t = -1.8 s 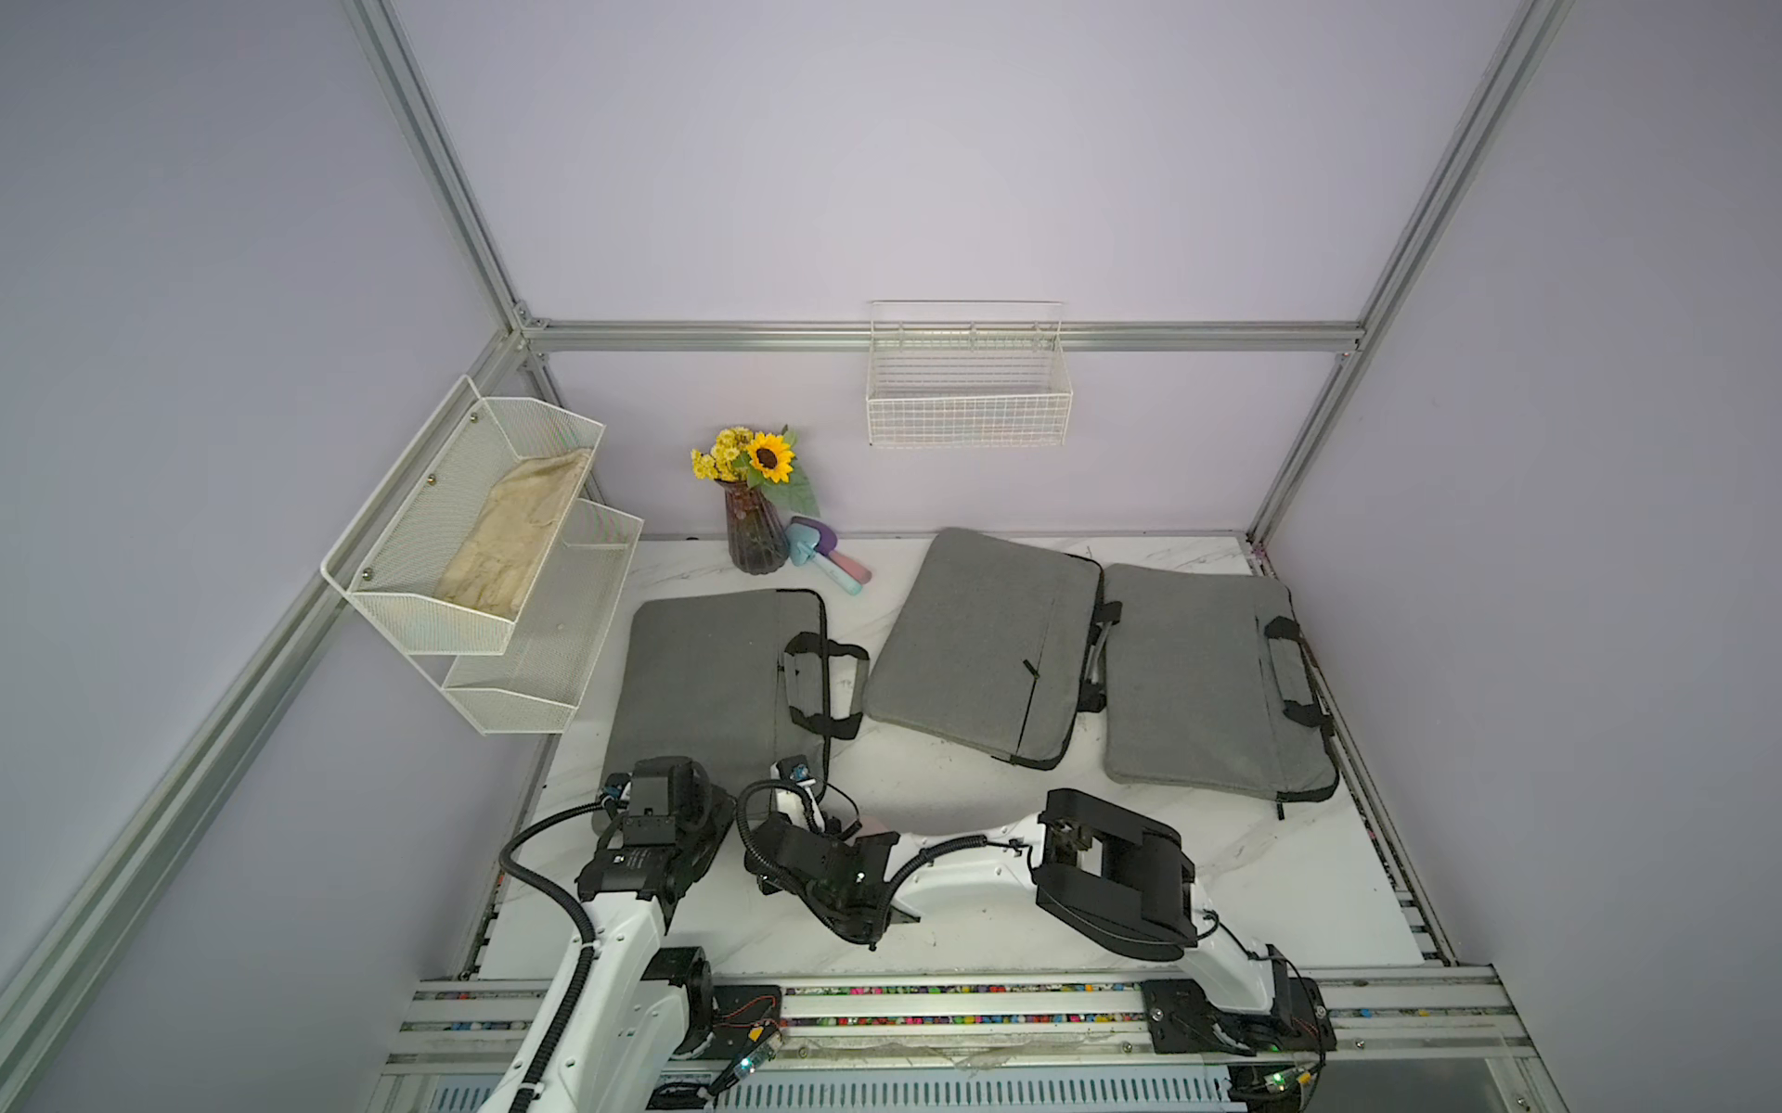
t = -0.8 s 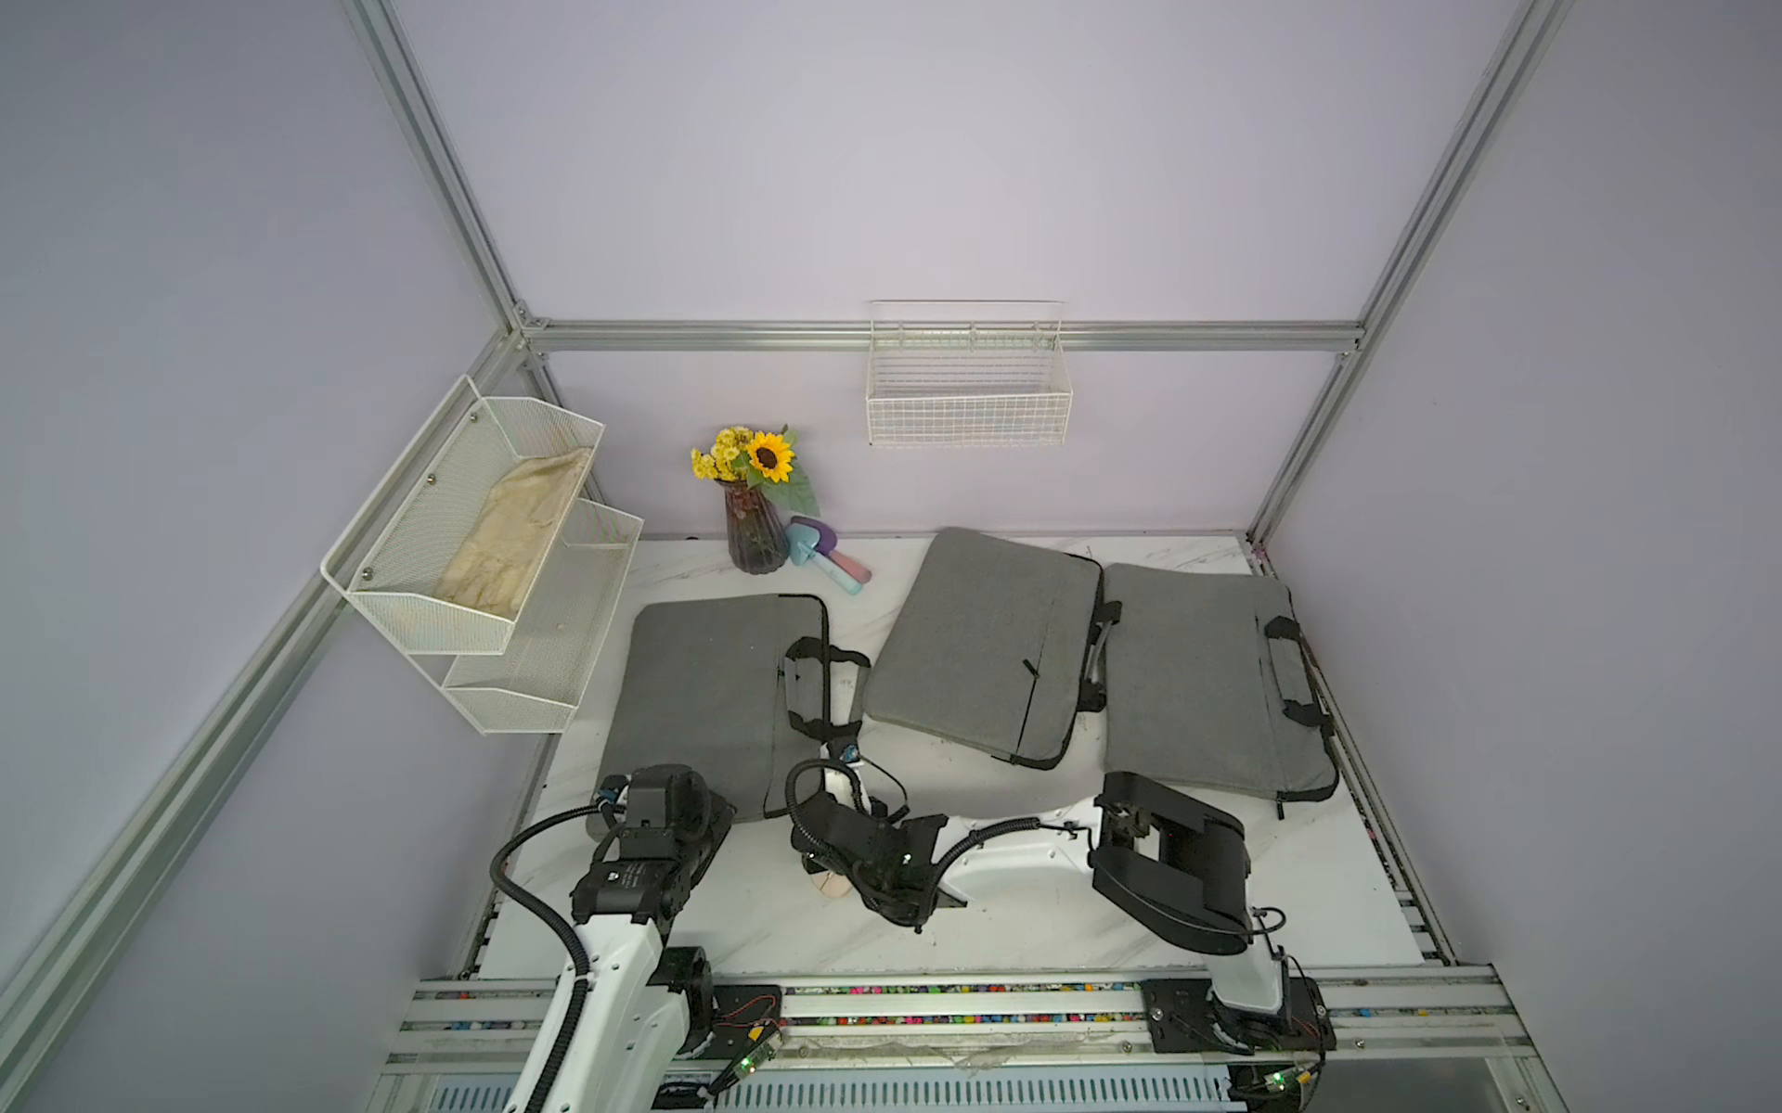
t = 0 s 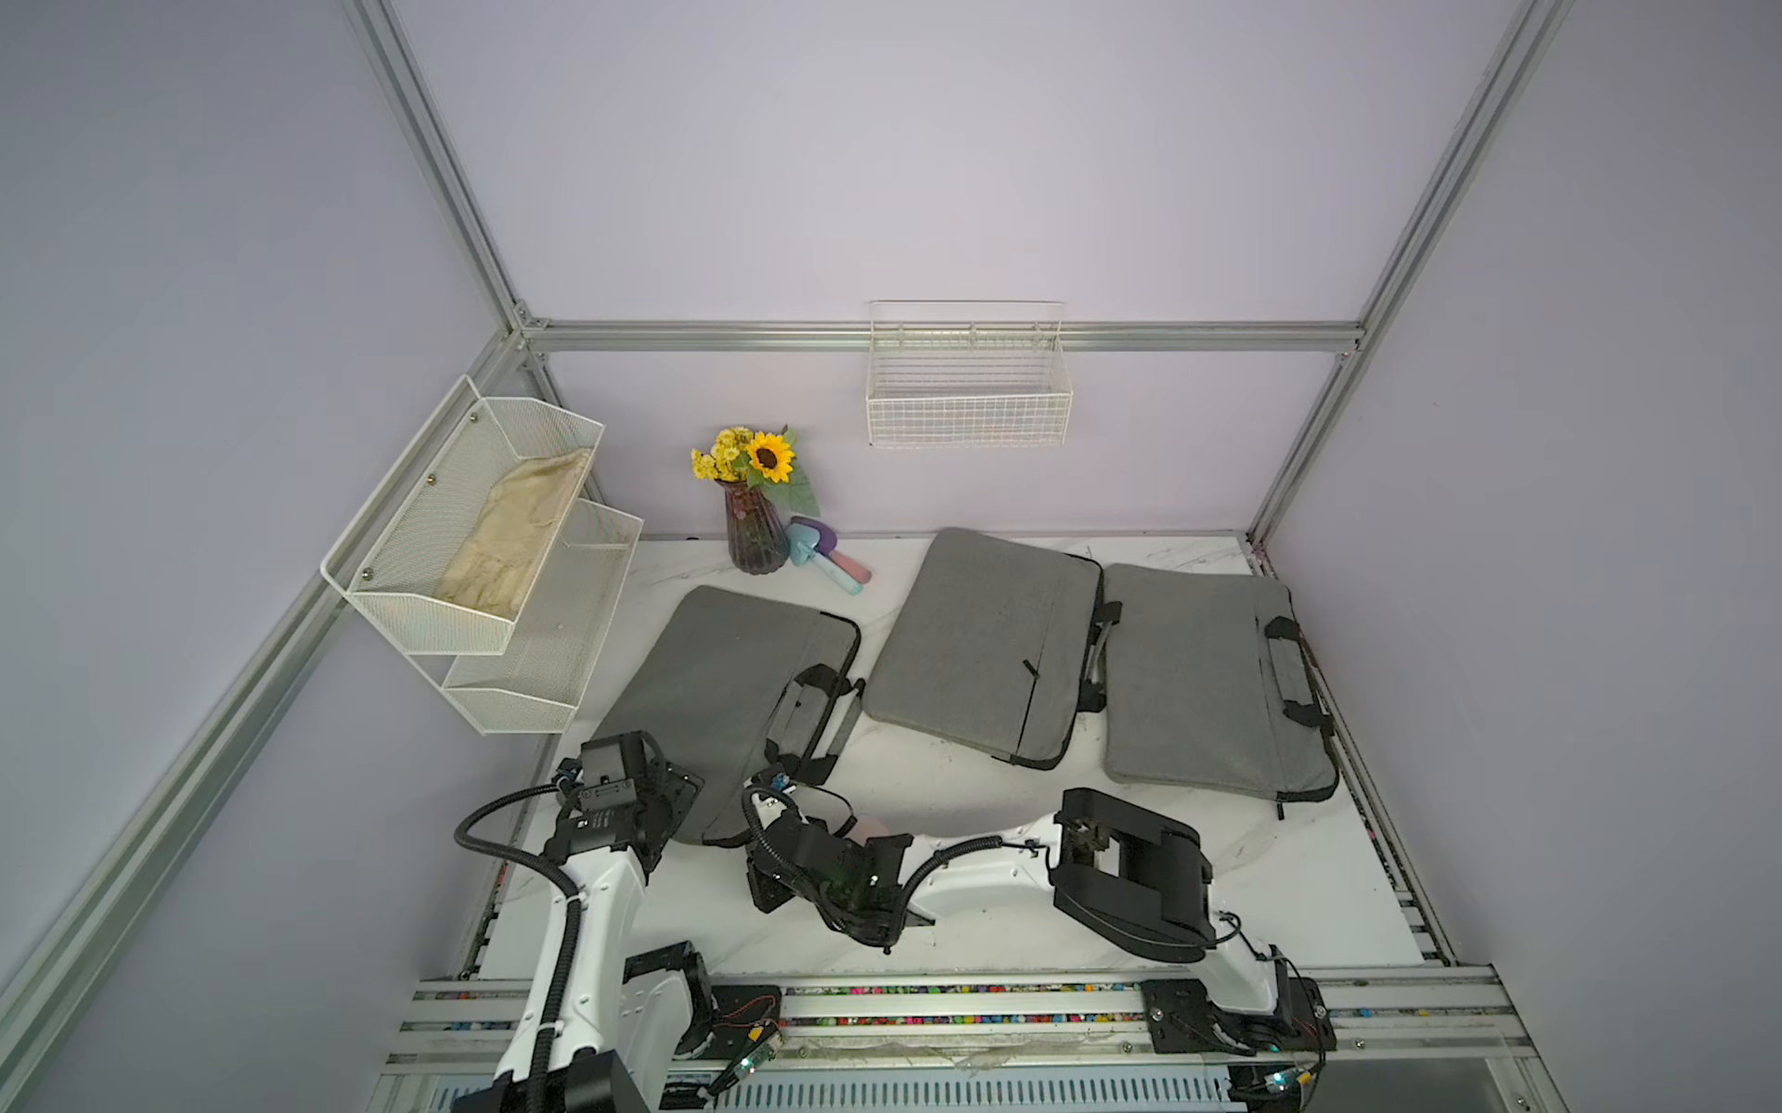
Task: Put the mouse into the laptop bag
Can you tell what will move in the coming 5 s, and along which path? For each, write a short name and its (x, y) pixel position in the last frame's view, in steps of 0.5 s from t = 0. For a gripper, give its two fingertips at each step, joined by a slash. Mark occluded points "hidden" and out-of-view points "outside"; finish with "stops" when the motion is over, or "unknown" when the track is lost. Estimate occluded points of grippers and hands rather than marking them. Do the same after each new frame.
gray laptop bag: (718, 710) (707, 704) (707, 704) (707, 707) (706, 712) (704, 715) (668, 735) (688, 737) (714, 721) (730, 711) (755, 703)
robot's left gripper: (653, 833)/(684, 781) (669, 847)/(704, 779) (716, 869)/(738, 804) (712, 847)/(726, 808) (716, 828)/(718, 825) (712, 829)/(713, 826) (694, 833)/(696, 830) (705, 846)/(706, 843) (700, 836)/(702, 832) (687, 813)/(688, 809) (683, 794)/(684, 791)
robot's right gripper: (746, 847)/(747, 846) (720, 851)/(721, 850) (722, 854)/(723, 853) (725, 859)/(726, 859) (726, 860)/(727, 859) (744, 823)/(744, 822) (762, 774)/(763, 773) (792, 768)/(793, 768) (802, 763)/(804, 762) (802, 744)/(803, 743) (805, 741)/(806, 740)

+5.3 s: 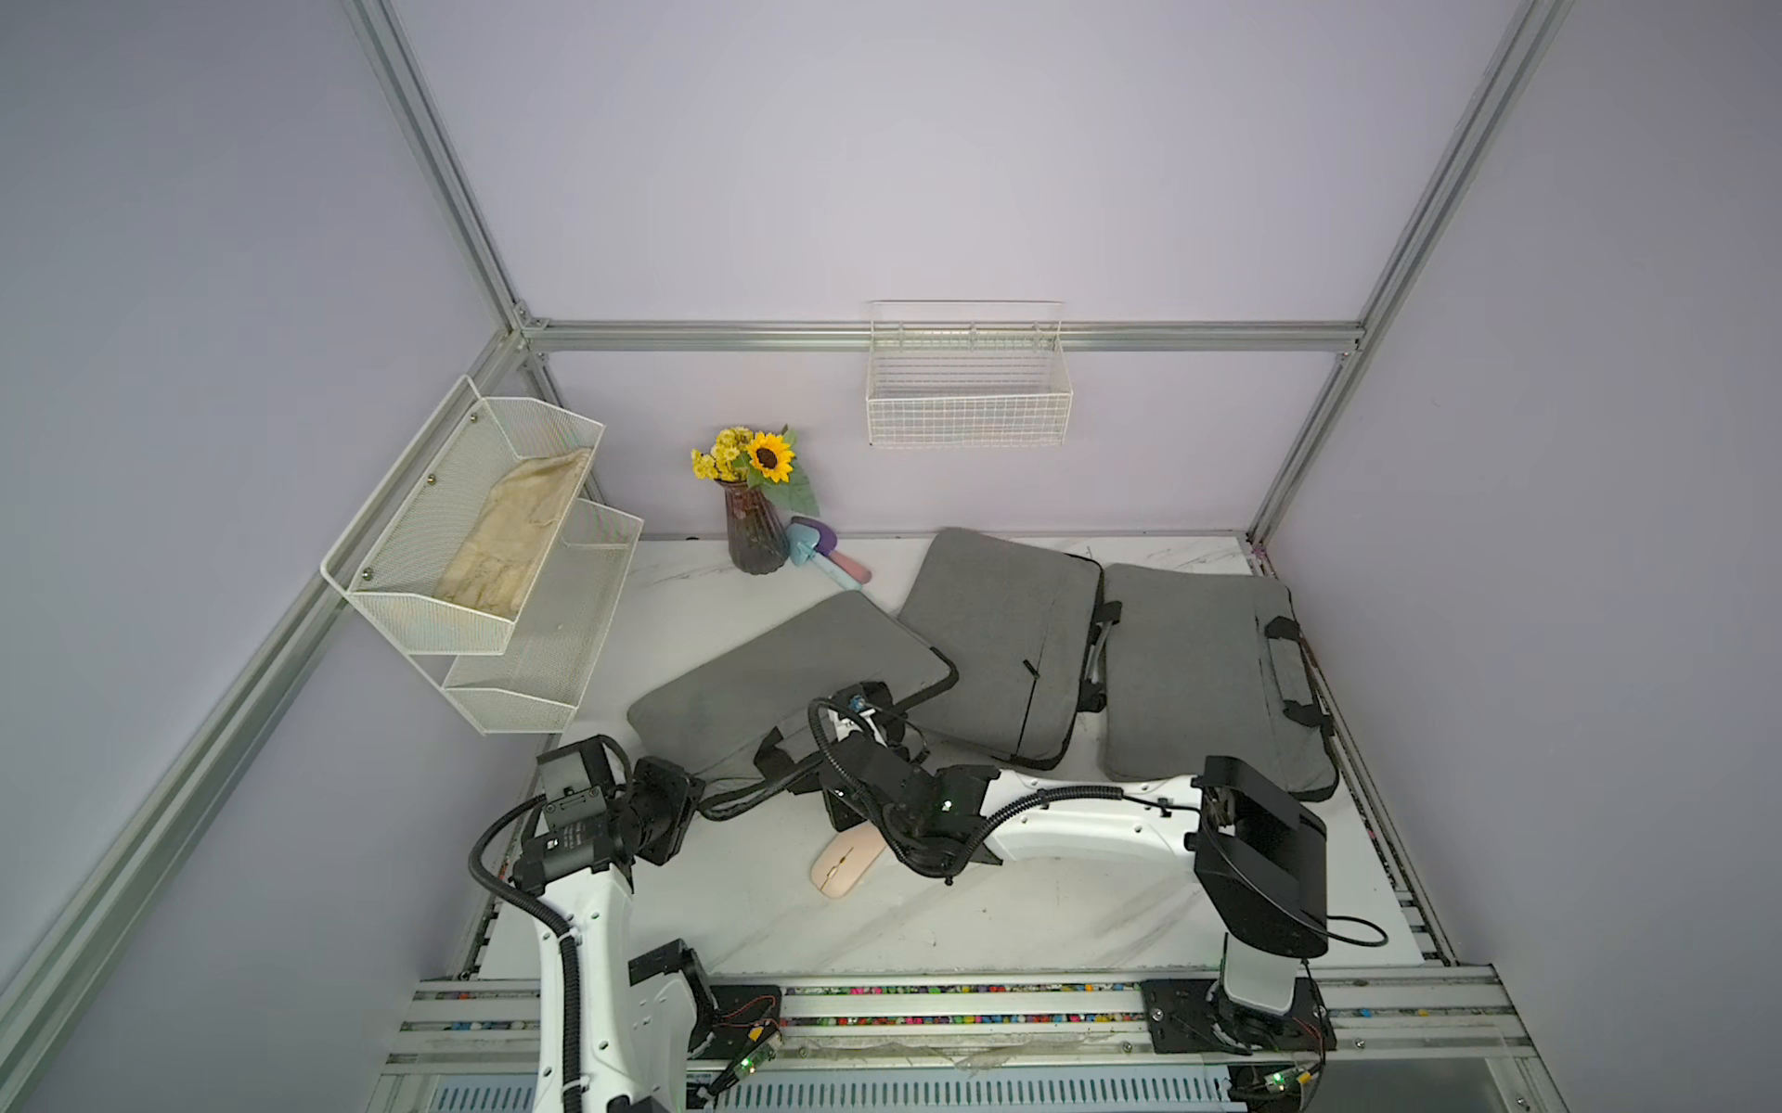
gray laptop bag: (788, 698) (774, 707) (777, 715) (732, 717) (709, 724) (707, 726) (706, 726) (707, 728) (727, 735) stops
robot's left gripper: (693, 790)/(694, 787) (673, 799)/(674, 795) (636, 823)/(664, 751) (737, 818)/(765, 757) (806, 835)/(834, 783) (814, 804)/(816, 802) (811, 801)/(811, 799) (800, 816)/(814, 793) (710, 798)/(757, 737) (704, 794)/(755, 737) (704, 812)/(756, 757)
robot's right gripper: (841, 757)/(842, 757) (943, 715)/(944, 715) (933, 729)/(934, 729) (858, 776)/(859, 775) (828, 811)/(829, 811) (837, 823)/(838, 823) (864, 792)/(864, 792) (866, 769)/(866, 769) (881, 725)/(906, 722) (851, 783)/(915, 771) (837, 856)/(903, 839)

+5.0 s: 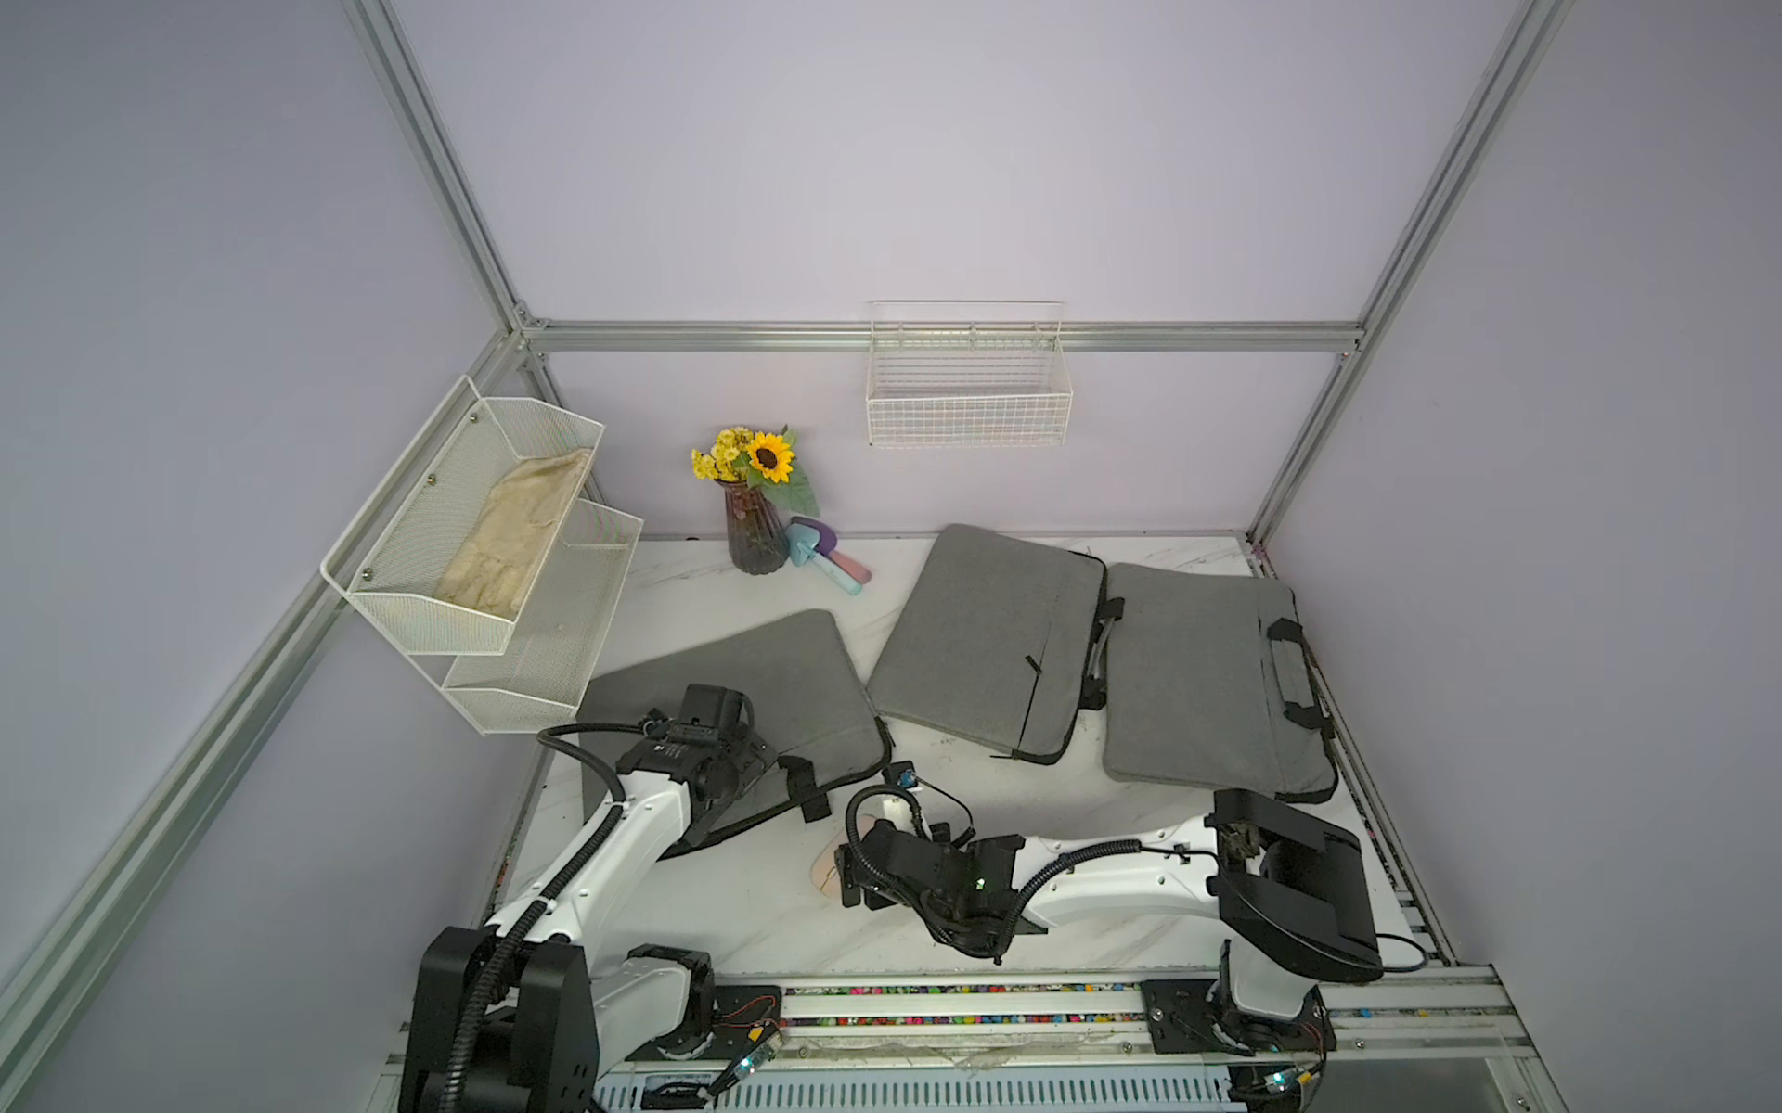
robot's left gripper: (704, 812)/(756, 757) (715, 785)/(750, 752) (729, 749)/(730, 748) (721, 707)/(722, 706) (724, 709)/(725, 709) (724, 709)/(725, 708) (724, 710)/(725, 710) (723, 711)/(724, 710) (722, 702)/(723, 701) stops
robot's right gripper: (837, 856)/(903, 839) (840, 868)/(906, 853) (808, 886)/(874, 868) (784, 851)/(852, 840) (797, 830)/(855, 819) (777, 847)/(832, 828) (789, 857)/(836, 839) (802, 857)/(841, 843) (837, 777)/(875, 770) (825, 748)/(861, 752) (812, 743)/(858, 753)

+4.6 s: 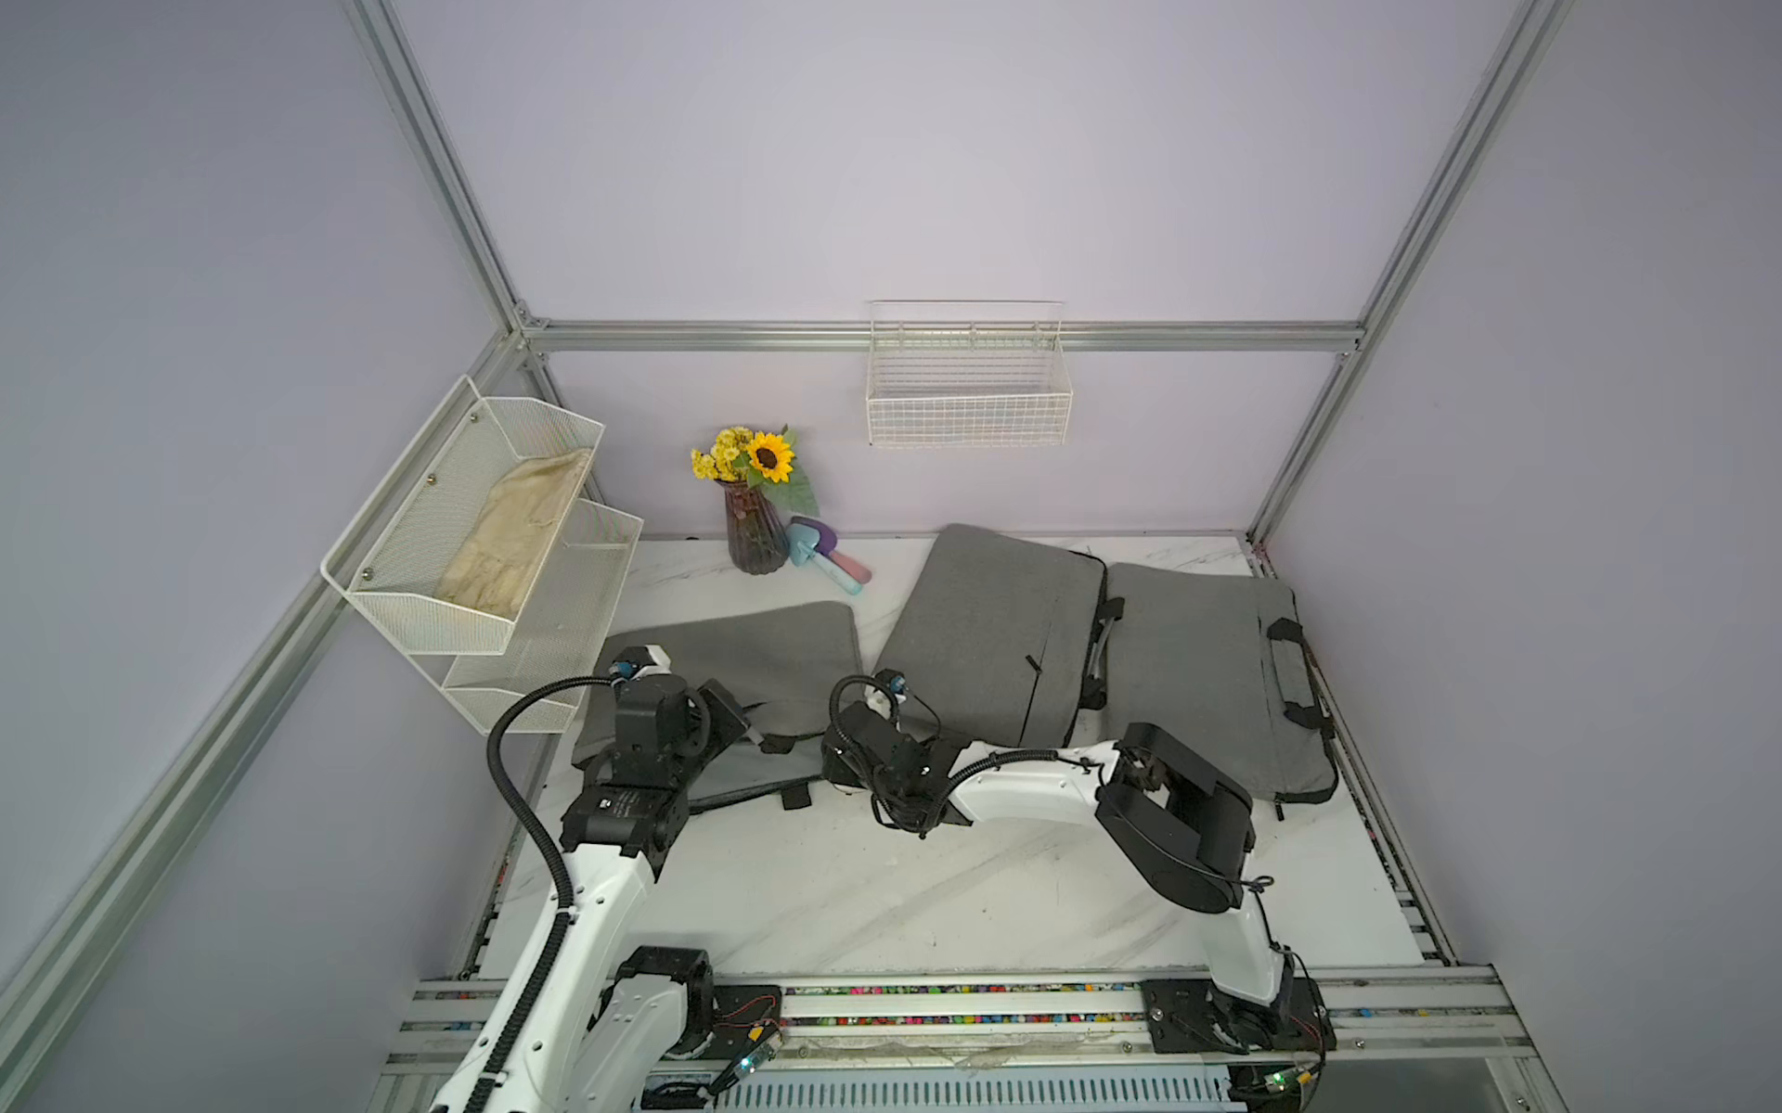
robot's left gripper: (730, 696)/(731, 695) (731, 693)/(732, 693) (732, 695)/(733, 694) (732, 695)/(733, 694) (732, 695)/(733, 694) (731, 695)/(732, 695) (688, 802)/(726, 757) (702, 832)/(752, 773) (699, 835)/(750, 776) stops
robot's right gripper: (825, 741)/(859, 748) (823, 748)/(870, 757) (882, 781)/(888, 781) (824, 799)/(830, 799) (799, 799)/(813, 797) (806, 798)/(823, 795) (868, 710)/(907, 703) (838, 727)/(877, 712) (838, 766)/(854, 757) (828, 810)/(852, 791) (838, 809)/(862, 788)

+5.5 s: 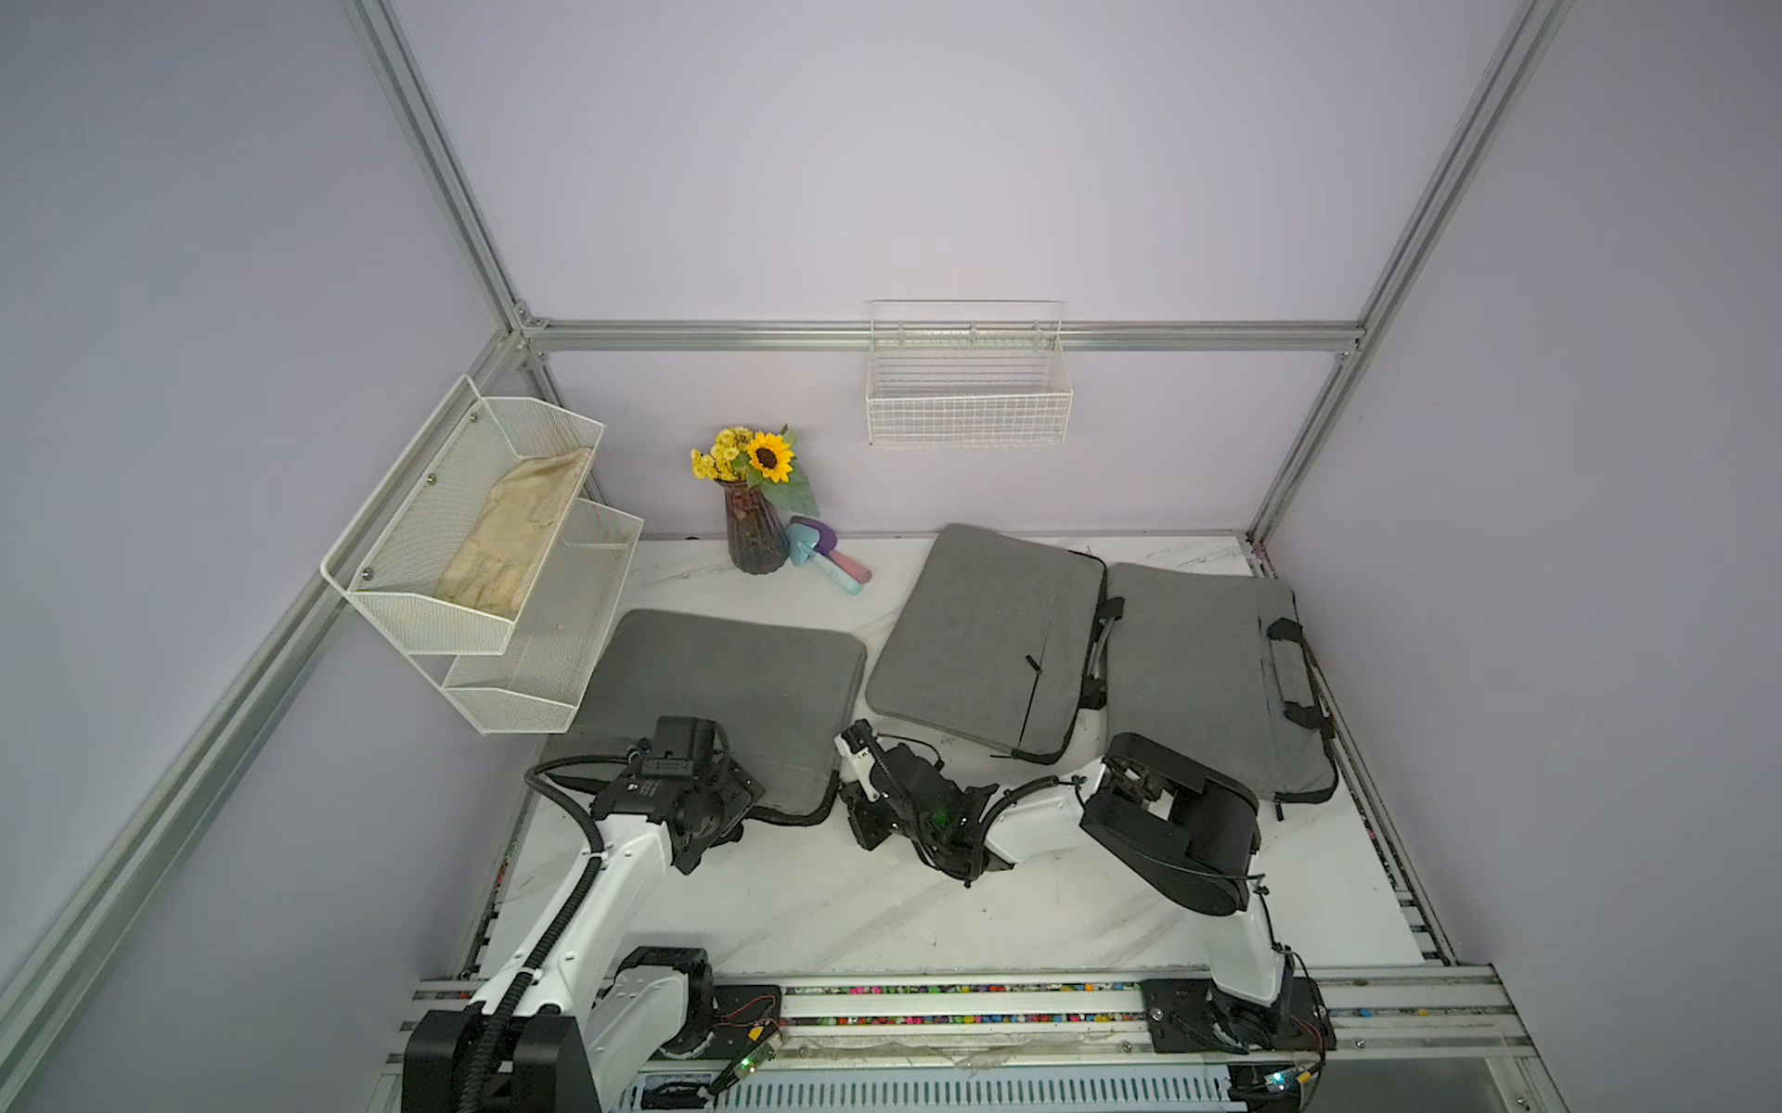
gray laptop bag: (710, 715) (722, 708) (730, 703) (733, 706) (739, 725) (739, 736) (740, 736) (739, 736) (736, 735) (720, 730) (714, 726)
robot's left gripper: (703, 839)/(748, 790) (750, 802)/(766, 783) (773, 786)/(781, 777) (743, 826)/(782, 780) (664, 855)/(710, 790) (638, 875)/(680, 804) (680, 855)/(685, 846) (686, 844)/(689, 840) (685, 864)/(698, 838) (677, 827)/(708, 771) (656, 833)/(705, 768)
robot's right gripper: (840, 795)/(841, 793) (851, 782)/(852, 781) (840, 826)/(841, 825) (839, 822)/(840, 821) (902, 759)/(903, 759) (907, 739)/(908, 738) (899, 751)/(900, 750) (885, 781)/(886, 780) (878, 758)/(879, 757) (875, 726)/(876, 725) (843, 688)/(844, 688)

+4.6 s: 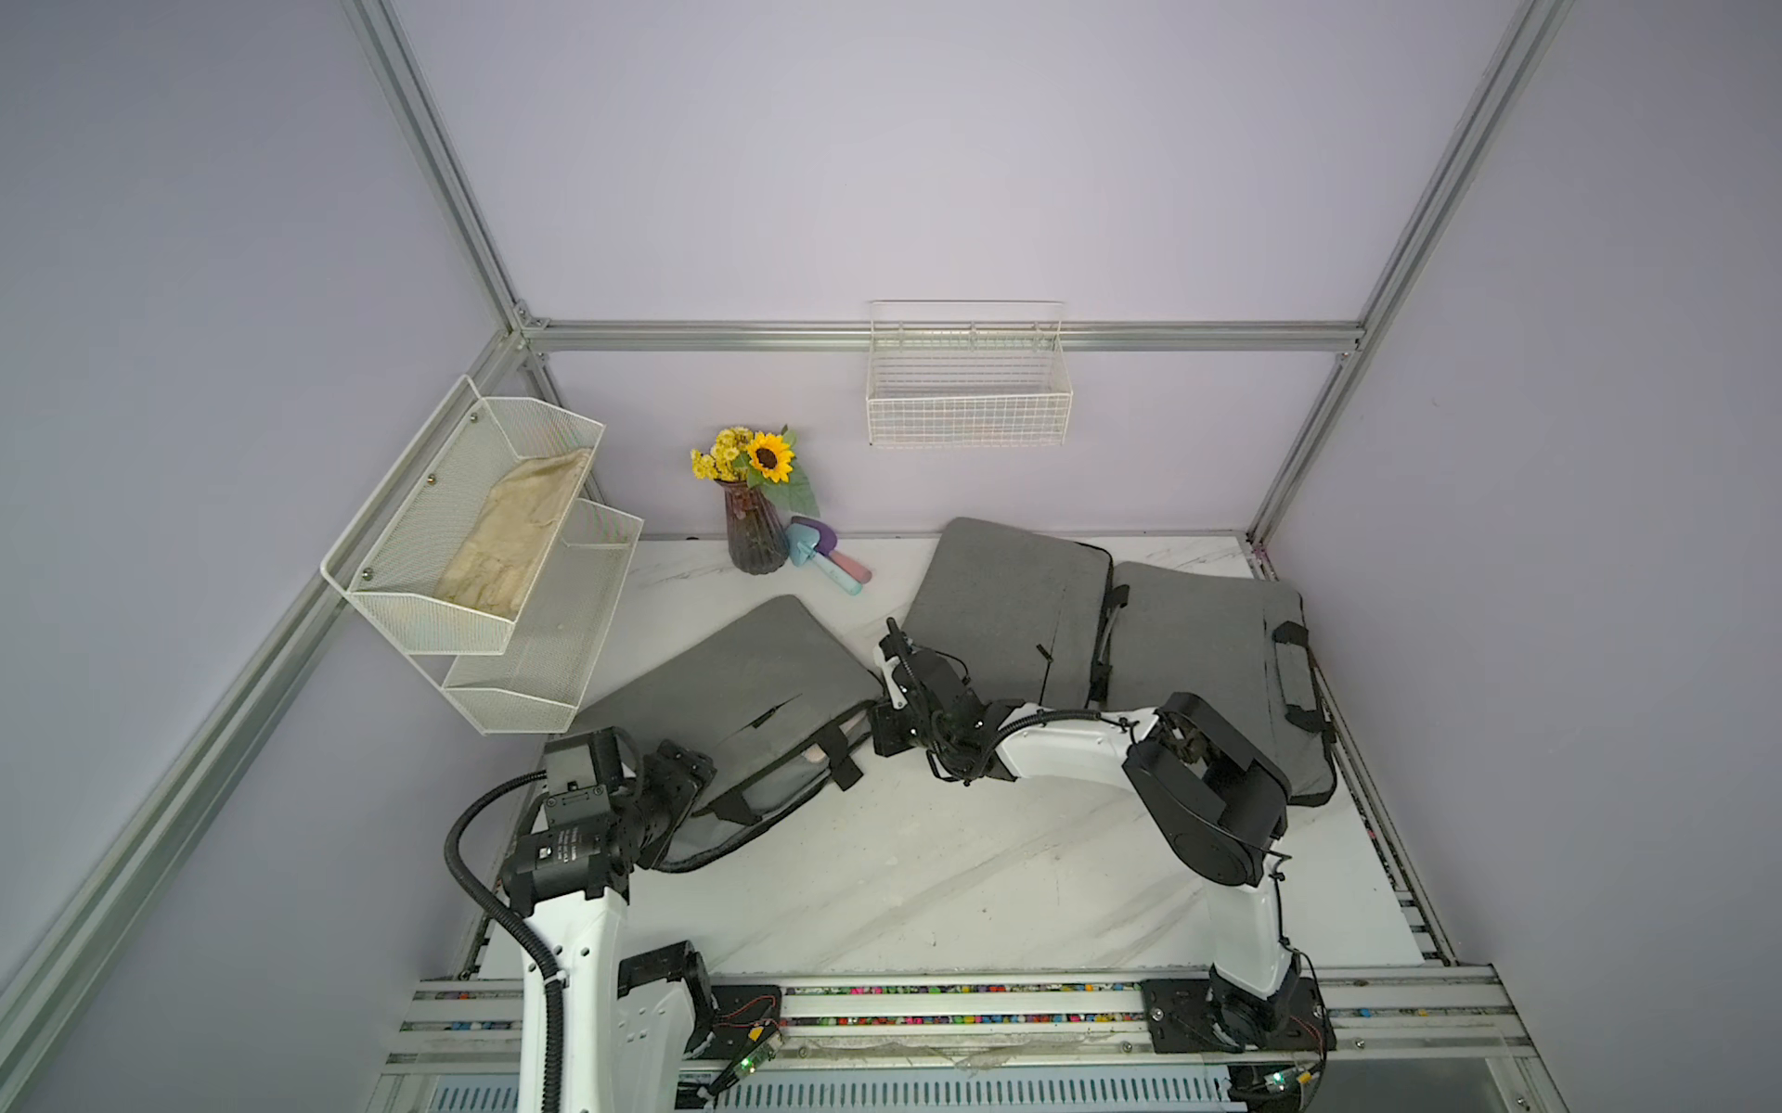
gray laptop bag: (716, 729) (713, 725) (710, 721) (714, 710) (722, 696) (718, 693) stops
robot's left gripper: (677, 815)/(710, 759) (661, 832)/(708, 770) (790, 742)/(829, 711) (824, 718)/(854, 698) (835, 714)/(860, 696) (796, 724)/(836, 692) (796, 803)/(839, 778) (786, 808)/(826, 790) (794, 801)/(826, 789) (807, 789)/(826, 783) (819, 782)/(825, 780)
robot's right gripper: (865, 715)/(866, 715) (849, 686)/(850, 686) (875, 703)/(876, 702) (875, 703)/(876, 702) (863, 714)/(864, 714) (823, 786)/(824, 785) (833, 798)/(864, 788) (849, 754)/(881, 752) (848, 752)/(878, 750) (848, 752)/(878, 751) (825, 755)/(853, 756)

